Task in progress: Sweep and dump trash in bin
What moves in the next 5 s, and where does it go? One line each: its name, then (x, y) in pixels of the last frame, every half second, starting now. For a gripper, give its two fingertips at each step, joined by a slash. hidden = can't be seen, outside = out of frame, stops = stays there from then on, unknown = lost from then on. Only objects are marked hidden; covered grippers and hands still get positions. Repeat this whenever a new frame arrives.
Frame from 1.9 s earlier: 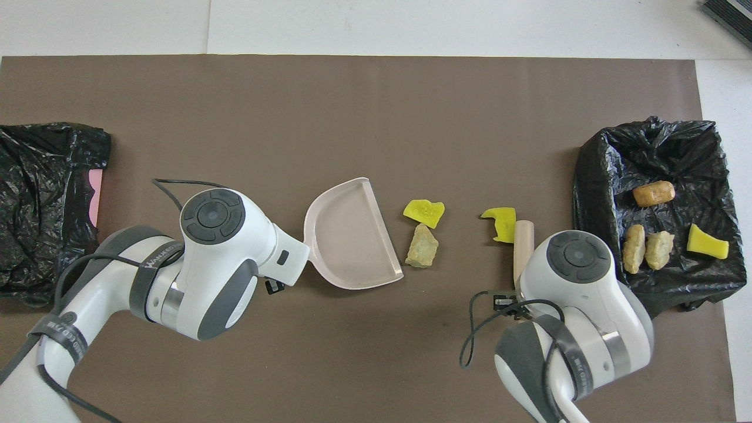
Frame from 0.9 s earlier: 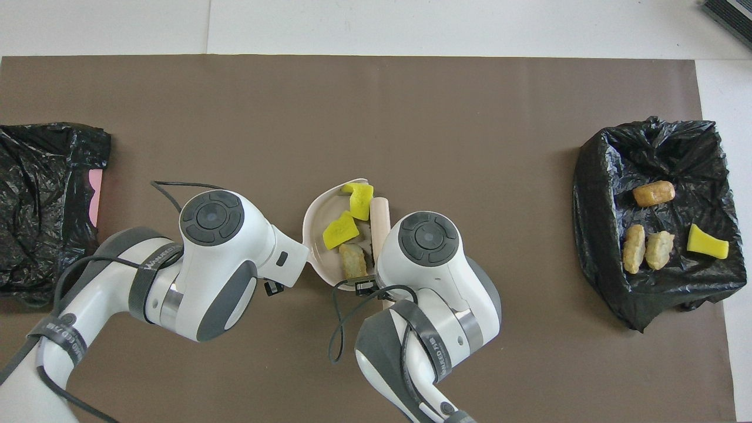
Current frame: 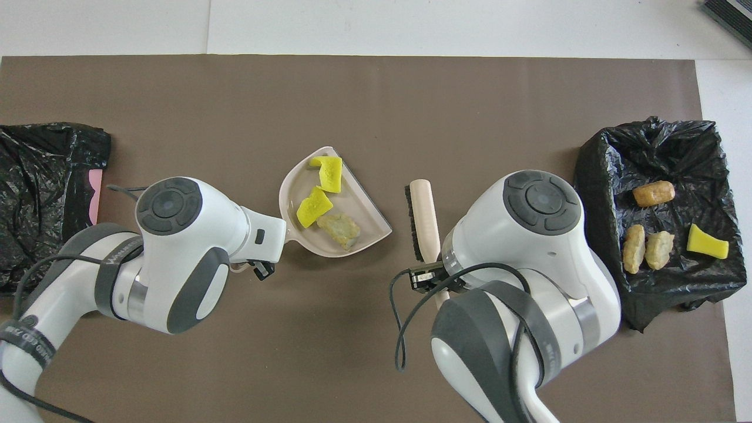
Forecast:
beige dustpan: (323, 211) (227, 168) (86, 148) (16, 170) (2, 222) hidden hidden hidden hidden (64, 136) (194, 104)
beige hand brush: (432, 260) (412, 285) (365, 324) (351, 341) stops
yellow sponge scrap: (314, 207) (218, 167) (68, 156) hidden hidden hidden (3, 200) (12, 219) (11, 221) (11, 223) hidden
L-shaped yellow sponge scrap: (329, 172) (223, 124) (66, 109) hidden hidden hidden hidden (1, 188) hidden (1, 188) hidden
tan food chunk: (340, 229) (252, 182) (109, 160) (25, 185) (1, 230) (4, 241) (7, 236) (2, 248) (1, 250) (1, 250) hidden
robot's left gripper: (264, 256)/(256, 244) (173, 232)/(161, 222) (26, 228)/(10, 221) outside outside outside outside outside outside outside (165, 175)/(147, 171)
robot's right gripper: (445, 286)/(432, 288) (424, 317)/(410, 319) (368, 360)/(354, 361) (357, 372)/(345, 373) (377, 362)/(335, 366) (419, 318)/(365, 325) (490, 257)/(431, 270) (595, 206)/(534, 221) (697, 187)/(632, 193) (747, 170)/(681, 169) (749, 194)/(683, 187)

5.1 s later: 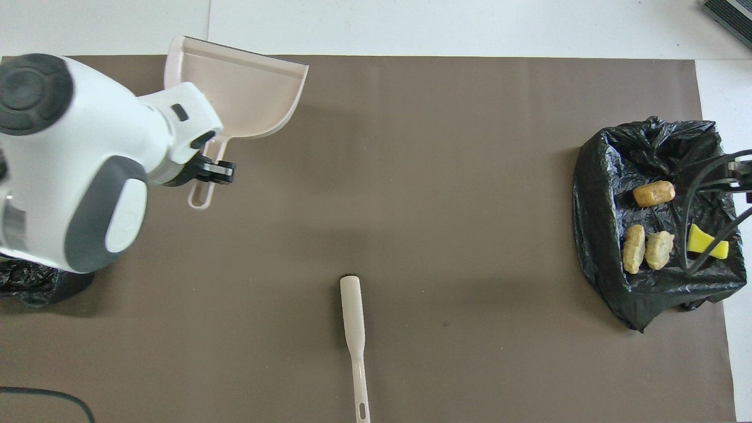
beige dustpan: (233, 100) (334, 134) (364, 158) (365, 168) stops
robot's left gripper: (218, 176)/(200, 173) (338, 202)/(323, 201) (361, 223)/(347, 222) (367, 232)/(353, 232) (356, 216)/(318, 219) (263, 205)/(215, 210) (175, 208)/(125, 211) (119, 209)/(65, 209) (63, 199)/outside (43, 197)/outside (40, 199)/outside

